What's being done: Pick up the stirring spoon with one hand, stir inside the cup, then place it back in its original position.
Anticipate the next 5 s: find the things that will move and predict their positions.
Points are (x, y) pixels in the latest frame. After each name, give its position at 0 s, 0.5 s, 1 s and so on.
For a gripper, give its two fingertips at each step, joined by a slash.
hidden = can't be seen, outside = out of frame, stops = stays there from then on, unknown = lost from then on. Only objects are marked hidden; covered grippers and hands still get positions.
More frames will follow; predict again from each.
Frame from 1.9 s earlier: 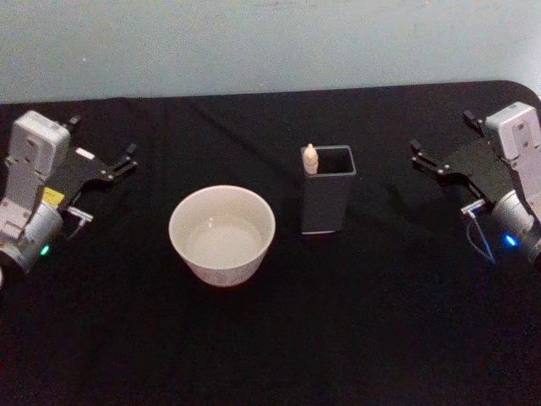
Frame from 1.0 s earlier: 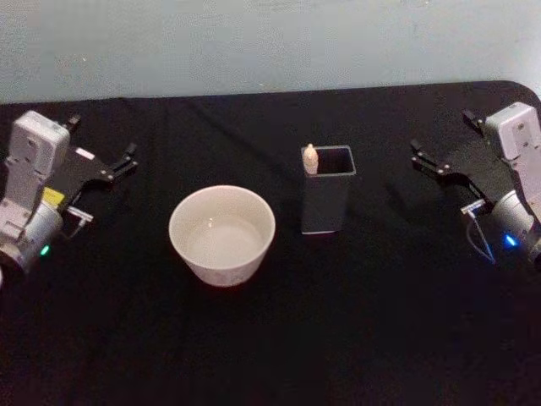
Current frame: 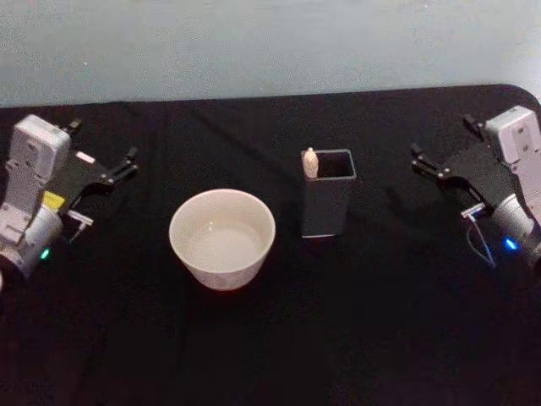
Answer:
robot's right gripper: (416, 142)/(466, 115) (412, 135)/(462, 107) (381, 154)/(425, 120) (346, 193)/(385, 153) (312, 196)/(350, 157) (292, 180)/(331, 142) (285, 176)/(324, 138) (286, 174)/(326, 136) (287, 172)/(325, 137) (295, 164)/(316, 145) (303, 159)/(311, 151)

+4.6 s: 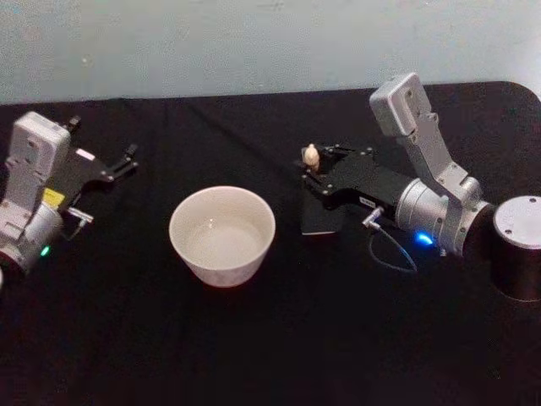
stirring spoon with beige handle: (310, 178) (315, 167) (320, 157) (325, 145) (330, 125) (334, 98) (308, 87) (275, 116) (247, 164) (238, 200) (235, 209)
robot's right gripper: (297, 163)/(314, 147) (303, 159)/(311, 151) (306, 151)/(314, 143) (318, 119)/(327, 112) (324, 101)/(334, 94) (331, 73)/(341, 66) (315, 50)/(326, 43) (268, 77)/(278, 70) (242, 136)/(251, 128) (231, 174)/(239, 165) (226, 184)/(234, 175)

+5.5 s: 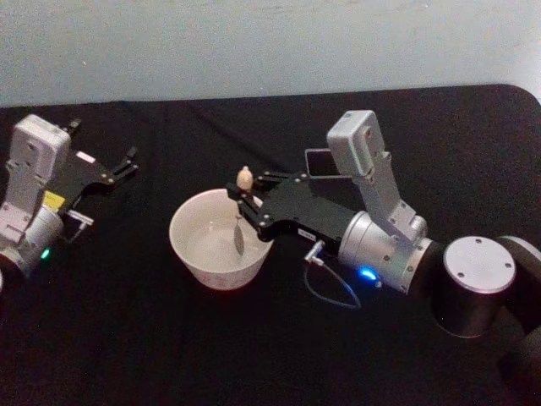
stirring spoon with beige handle: (241, 208) (255, 209) (242, 211) (229, 214) (230, 202) (245, 196) (246, 204) (228, 213) (220, 200) (236, 192) (247, 202)
robot's right gripper: (230, 181)/(238, 172) (246, 181)/(254, 172) (238, 197)/(246, 187) (216, 200)/(224, 191) (218, 176)/(226, 167) (236, 172)/(244, 164) (240, 177)/(249, 168) (220, 190)/(228, 181) (209, 176)/(217, 168) (225, 165)/(233, 157) (238, 173)/(247, 164)

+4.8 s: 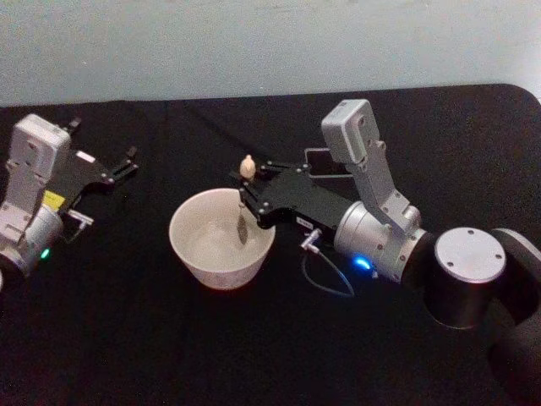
stirring spoon with beige handle: (243, 197) (251, 211) (235, 219) (226, 216) (228, 198) (239, 181) (262, 137) (310, 98) (343, 101) (347, 123) (345, 137)
robot's right gripper: (234, 169)/(243, 161) (242, 181)/(251, 172) (228, 196)/(236, 187) (210, 193)/(219, 183) (218, 173)/(227, 164) (227, 165)/(236, 156) (253, 109)/(263, 101) (312, 62)/(322, 54) (349, 73)/(360, 66) (346, 95)/(357, 88) (343, 107)/(354, 101)

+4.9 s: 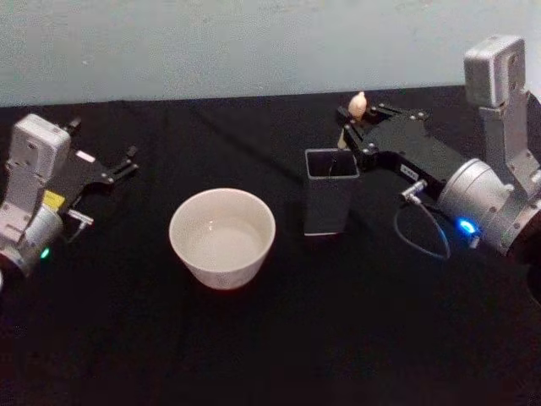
stirring spoon with beige handle: (346, 134) (341, 147) (337, 157) (334, 163) (324, 174) (316, 176) stops
robot's right gripper: (343, 106)/(354, 99) (340, 115)/(350, 109) (332, 129)/(343, 124) (331, 131)/(342, 126) (320, 134)/(351, 119) (310, 140)/(362, 115) (315, 111)/(369, 88) (378, 84)/(433, 69) (377, 132)/(427, 115) (372, 148)/(421, 130) (372, 146)/(421, 129)

